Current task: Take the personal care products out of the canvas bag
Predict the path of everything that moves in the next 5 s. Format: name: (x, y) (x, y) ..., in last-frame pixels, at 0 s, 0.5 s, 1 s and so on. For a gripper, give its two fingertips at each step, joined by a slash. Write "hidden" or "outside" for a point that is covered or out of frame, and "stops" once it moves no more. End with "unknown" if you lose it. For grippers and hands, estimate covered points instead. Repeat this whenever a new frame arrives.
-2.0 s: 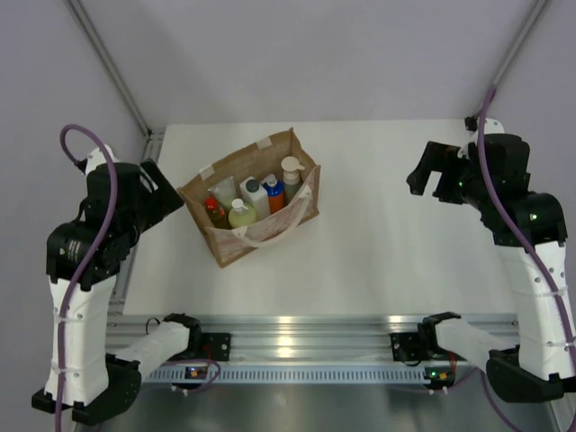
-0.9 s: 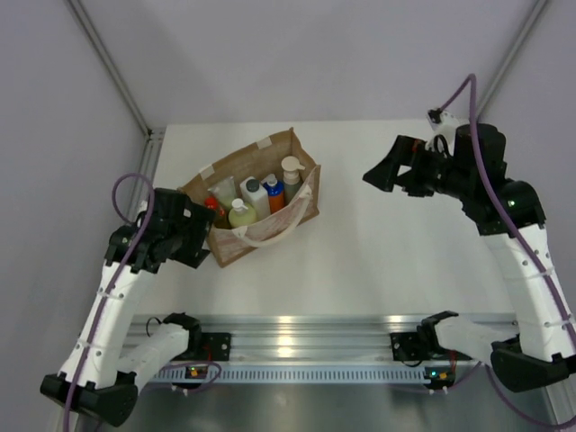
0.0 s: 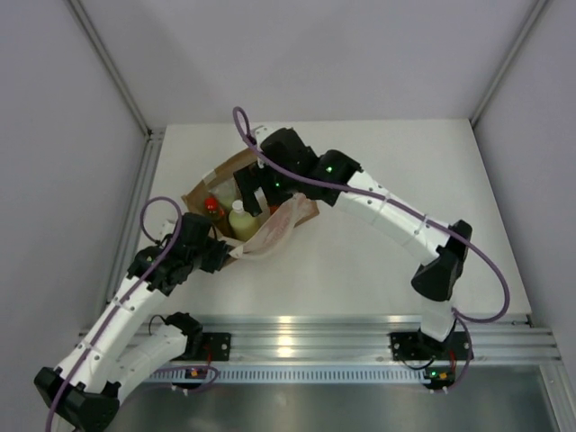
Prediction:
pale yellow pump bottle: (243, 221) (244, 222) (245, 222) (246, 222) (246, 222) (245, 221) (249, 200) (279, 162) (373, 141) (374, 180) (366, 185)
robot's right gripper: (245, 208)/(275, 190) (237, 216)/(258, 197) (238, 219)/(253, 203) (230, 219)/(246, 203) (234, 215)/(241, 208) (235, 213)/(243, 206) (238, 193)/(247, 186) (271, 142)/(282, 135) (375, 111)/(387, 108) (373, 161)/(383, 159) (360, 161)/(381, 158)

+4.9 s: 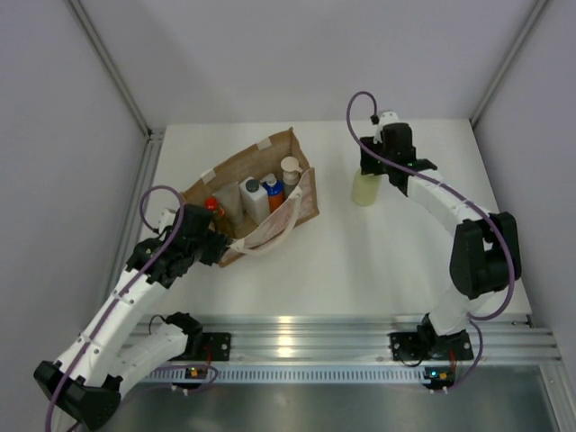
white bottle with dark cap: (256, 200) (256, 200) (256, 200) (256, 200) (256, 200) (256, 200) (256, 199) (258, 194) (270, 173) (302, 142) (350, 135)
robot's right gripper: (362, 164)/(379, 161) (324, 129)/(349, 122) (245, 179)/(263, 165) (250, 196)/(266, 183) (246, 199)/(262, 186) (247, 202)/(260, 191) (249, 200)/(259, 191) (250, 193)/(262, 184) (255, 171)/(269, 161) (304, 126)/(322, 117) (346, 118)/(363, 113)

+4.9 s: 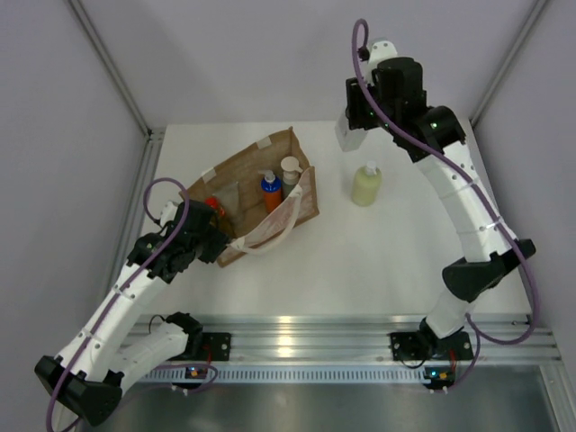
white bottle with dark cap: (352, 127) (344, 169) (337, 183) stops
robot's right gripper: (349, 111)/(367, 106) (336, 163)/(351, 158) (330, 172)/(343, 167) (325, 173)/(344, 168) (312, 128)/(337, 121) (254, 168)/(273, 155) (260, 187)/(278, 174) (260, 194)/(276, 179) (261, 200)/(276, 185) stops

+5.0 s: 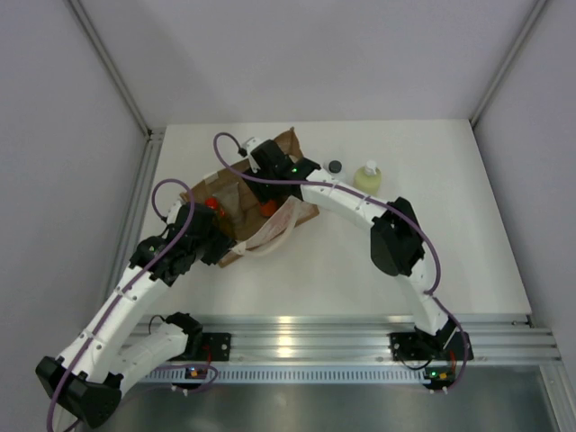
orange and blue pump bottle: (268, 197) (270, 186) (274, 170) (322, 134) (386, 140) (407, 170) (400, 185) stops
robot's right gripper: (260, 197)/(273, 186) (262, 181)/(277, 170) (266, 170)/(282, 158) (304, 123)/(325, 112) (390, 121)/(412, 118) (404, 163)/(423, 164) (395, 183)/(413, 184) (393, 177)/(419, 178) (326, 121)/(354, 114) (267, 180)/(290, 168) (275, 172)/(301, 158)

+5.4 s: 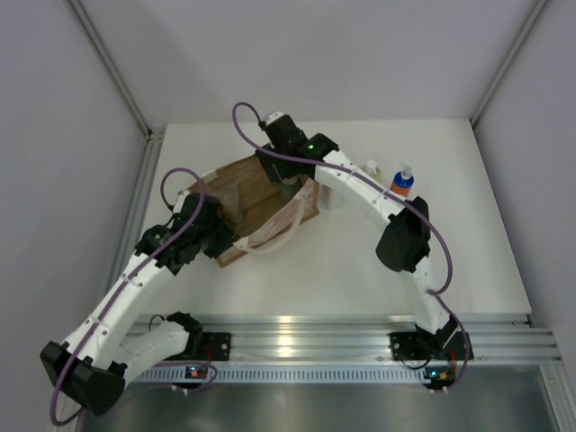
grey-green bottle with beige pump: (290, 185) (290, 185) (290, 185) (288, 185) (290, 182) (302, 173) (349, 172) (355, 185) (358, 201) (354, 202) (353, 211)
robot's right gripper: (276, 177)/(300, 164) (281, 175)/(296, 166) (281, 174)/(294, 166) (280, 174)/(293, 166) (278, 165)/(292, 156) (291, 141)/(308, 131) (341, 123)/(361, 115) (353, 170)/(370, 163) (353, 173)/(371, 169) (353, 173)/(370, 169) (351, 184)/(366, 180)

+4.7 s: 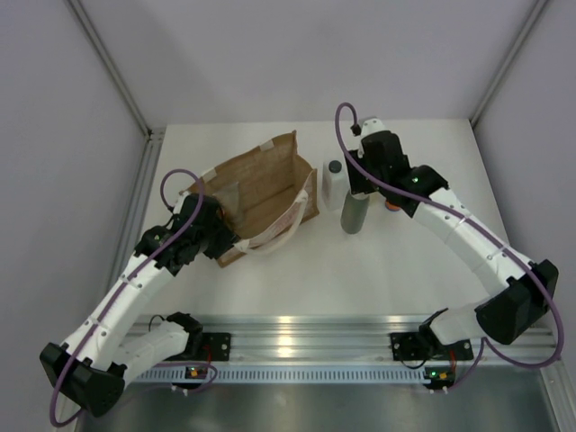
translucent squeeze tube: (229, 202) (229, 202) (229, 202) (229, 202) (229, 202) (229, 202) (229, 202) (231, 205) (232, 206) (239, 198) (253, 168)
robot's right gripper: (353, 179)/(370, 174) (349, 190)/(365, 185) (343, 187)/(369, 179) (276, 180)/(299, 163) (246, 213)/(261, 190) (243, 213)/(249, 185) (239, 210)/(241, 183) (225, 205)/(227, 181) (228, 202)/(228, 199) (237, 195)/(237, 194) (253, 168)/(254, 166)

